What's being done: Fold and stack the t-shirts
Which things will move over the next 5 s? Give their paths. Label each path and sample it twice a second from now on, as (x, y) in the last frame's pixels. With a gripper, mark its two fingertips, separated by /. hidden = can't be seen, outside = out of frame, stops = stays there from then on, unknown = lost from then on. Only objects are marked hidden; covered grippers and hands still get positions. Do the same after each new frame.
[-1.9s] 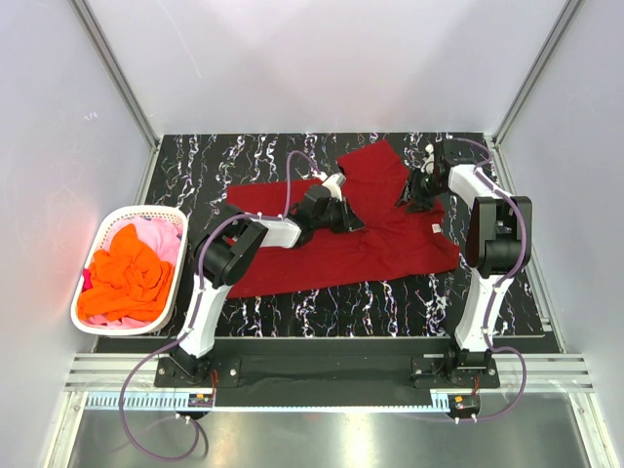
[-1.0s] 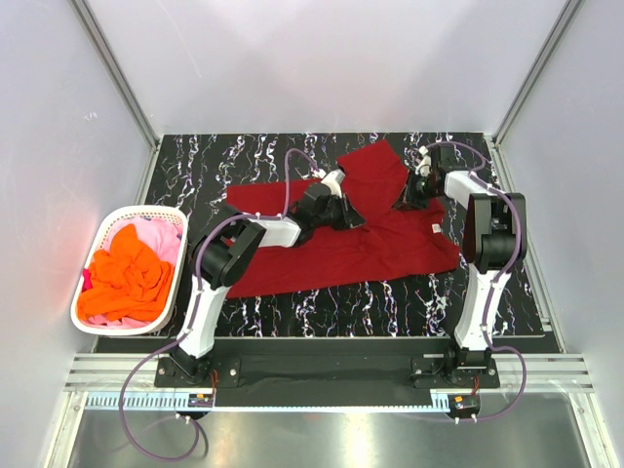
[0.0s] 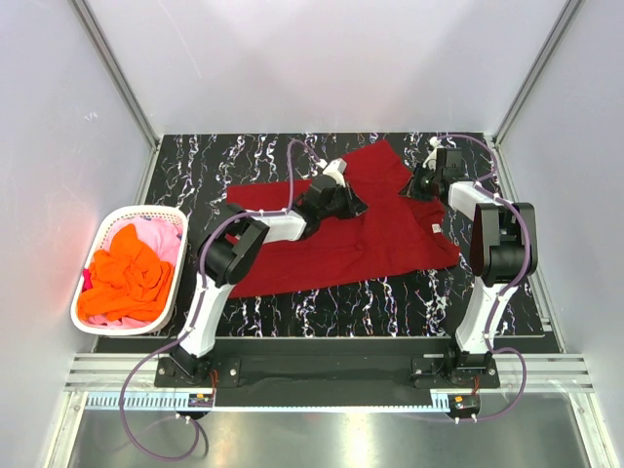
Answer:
dark red t-shirt: (343, 227) (343, 227) (343, 227) (345, 228) (353, 231) (357, 234) stops
left gripper: (368, 207)/(365, 212) (330, 224)/(320, 228) (292, 241)/(274, 245) (265, 253)/(244, 259) (260, 256)/(240, 263) (257, 264)/(238, 271) (259, 274)/(240, 282) (258, 275)/(239, 284) (258, 263)/(238, 273) (268, 198)/(250, 203) (260, 191)/(241, 195)
right gripper: (400, 193)/(405, 196) (407, 208)/(415, 213) (414, 223)/(426, 231) (425, 235)/(438, 245) (437, 240)/(452, 251) (440, 251)/(454, 264) (442, 257)/(456, 272) (442, 264)/(457, 280) (442, 251)/(458, 267) (440, 174)/(453, 188) (424, 153)/(432, 171)

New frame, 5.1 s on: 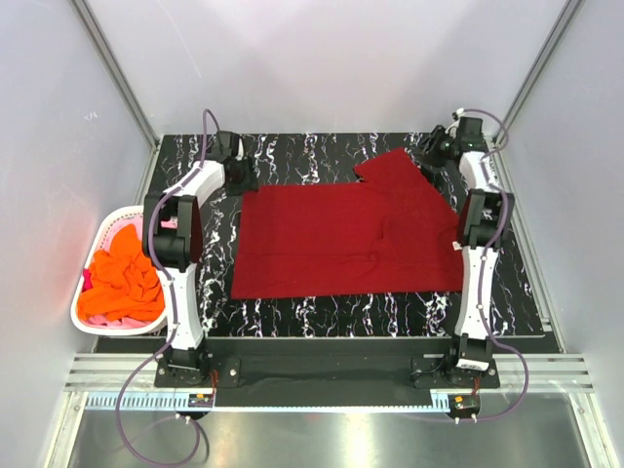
left gripper: (257, 189)/(239, 193) (257, 188)/(239, 192) (257, 187)/(238, 192) (256, 187)/(239, 191) (255, 188)/(243, 192) (255, 190)/(248, 193) (254, 190)/(249, 193) (254, 191)/(249, 193) (251, 191)/(247, 193) (247, 197)/(242, 200) (244, 208)/(239, 211)
right gripper: (419, 147)/(426, 166) (415, 149)/(423, 165) (410, 151)/(420, 164) (407, 152)/(418, 163) (411, 152)/(421, 163) (414, 152)/(424, 164) (414, 156)/(424, 164) (417, 161)/(423, 166) (433, 160)/(437, 164) (446, 174)/(450, 177) (450, 194)/(453, 198)

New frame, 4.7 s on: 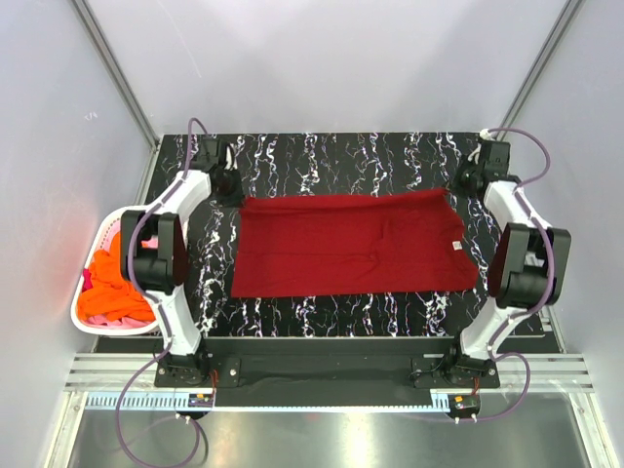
left gripper: (245, 203)/(240, 206) (244, 212)/(239, 215) (244, 227)/(238, 230) (254, 223)/(236, 227) (260, 222)/(238, 227) (257, 217)/(239, 220) (255, 217)/(238, 220) (253, 219)/(243, 221) (252, 220)/(244, 222) (255, 211)/(241, 214) (256, 209)/(239, 215)
right gripper: (448, 187)/(451, 191) (451, 200)/(455, 204) (450, 222)/(455, 227) (446, 221)/(458, 237) (440, 228)/(452, 248) (437, 236)/(448, 254) (440, 234)/(451, 250) (441, 232)/(451, 250) (442, 231)/(453, 248) stops

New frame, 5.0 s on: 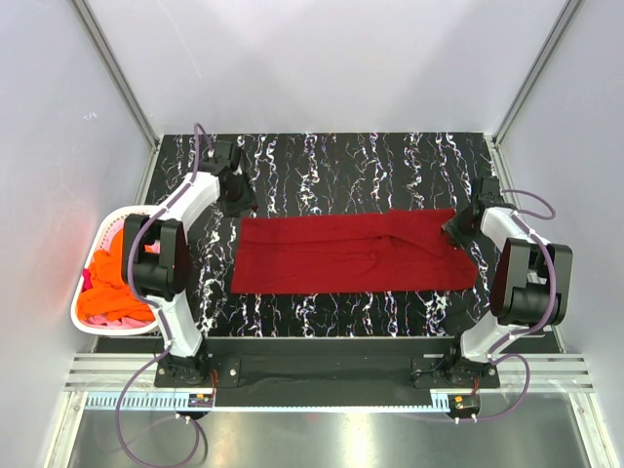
dark red t-shirt: (357, 253) (357, 253) (357, 253) (357, 253) (357, 253) (357, 253) (357, 253) (357, 253) (354, 250) (354, 237) (354, 233)
left gripper: (256, 209)/(239, 215) (250, 212)/(237, 225) (252, 215)/(242, 231) (253, 220)/(247, 232) (253, 219)/(249, 228) (253, 218)/(250, 223) (253, 216)/(250, 221) (253, 215)/(250, 220) (253, 198)/(250, 202) (251, 178)/(248, 182) (251, 173)/(249, 177)
right gripper: (442, 227)/(452, 245) (440, 229)/(450, 247) (440, 229)/(450, 247) (439, 229)/(450, 247) (438, 224)/(450, 245) (443, 218)/(459, 234) (443, 219)/(456, 235) (447, 224)/(454, 232) (454, 204)/(458, 208) (454, 168)/(457, 173) (453, 166)/(456, 171)

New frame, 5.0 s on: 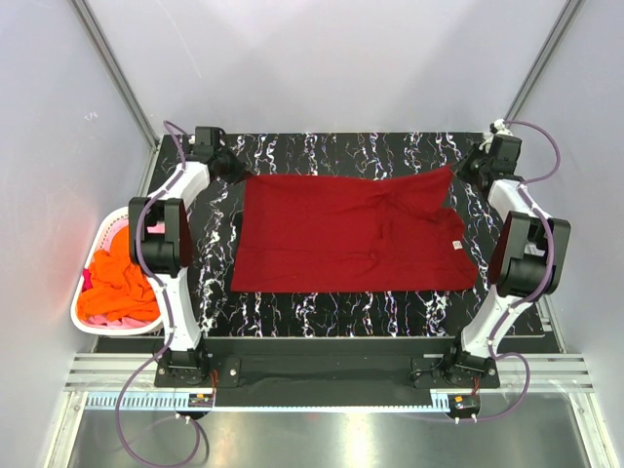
dark red t-shirt: (354, 233) (354, 239) (354, 247) stops
left gripper: (252, 174)/(249, 177) (247, 189)/(244, 193) (245, 202)/(242, 206) (241, 218)/(238, 222) (241, 221)/(238, 225) (238, 233)/(234, 237) (237, 233)/(233, 237) (236, 233)/(232, 237) (243, 216)/(225, 224) (256, 226)/(239, 233) (254, 224)/(236, 232)
right gripper: (452, 168)/(456, 173) (457, 179)/(460, 184) (458, 199)/(461, 204) (457, 217)/(461, 222) (458, 222)/(462, 227) (452, 240)/(457, 245) (452, 242)/(458, 248) (452, 245)/(460, 253) (448, 235)/(464, 252) (400, 236)/(418, 244) (404, 237)/(421, 245)

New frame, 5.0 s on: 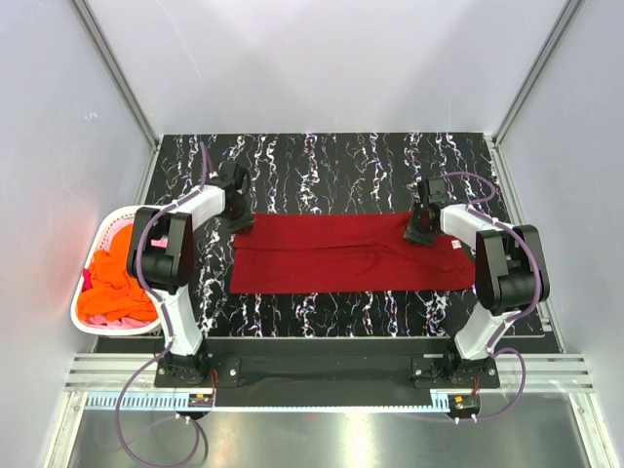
left gripper: (253, 223)/(236, 232) (268, 213)/(249, 218) (282, 226)/(262, 230) (292, 237)/(272, 239) (292, 238)/(272, 240) (291, 238)/(272, 239) (286, 236)/(267, 238) (274, 231)/(257, 234) (271, 220)/(258, 223) (269, 218)/(262, 220) (267, 215)/(261, 217)
right gripper: (405, 237)/(421, 245) (409, 223)/(427, 232) (400, 223)/(417, 227) (395, 224)/(409, 225) (396, 227)/(410, 226) (396, 235)/(408, 233) (389, 249)/(402, 250) (391, 249)/(406, 255) (435, 213)/(451, 223) (446, 208)/(458, 217) (451, 205)/(461, 214)

